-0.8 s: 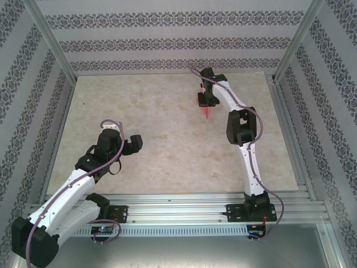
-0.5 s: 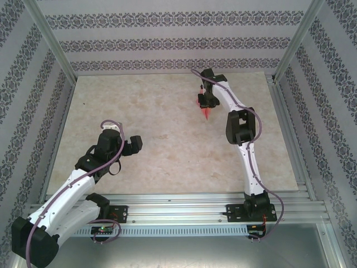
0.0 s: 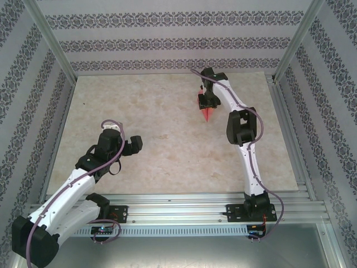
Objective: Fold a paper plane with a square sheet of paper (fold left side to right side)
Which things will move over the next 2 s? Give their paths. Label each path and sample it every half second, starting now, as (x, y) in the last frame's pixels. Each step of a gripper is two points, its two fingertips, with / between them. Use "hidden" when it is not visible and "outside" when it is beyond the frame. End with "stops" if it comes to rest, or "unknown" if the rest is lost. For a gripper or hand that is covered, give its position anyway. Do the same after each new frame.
robot's left gripper: (119, 143)/(138, 140) (112, 137)/(132, 132) (88, 132)/(110, 125) (87, 132)/(108, 126) (105, 127)/(124, 126)
robot's right gripper: (203, 109)/(208, 108) (210, 107)/(220, 106) (238, 125)/(258, 130) (238, 121)/(257, 124) (238, 116)/(257, 119)

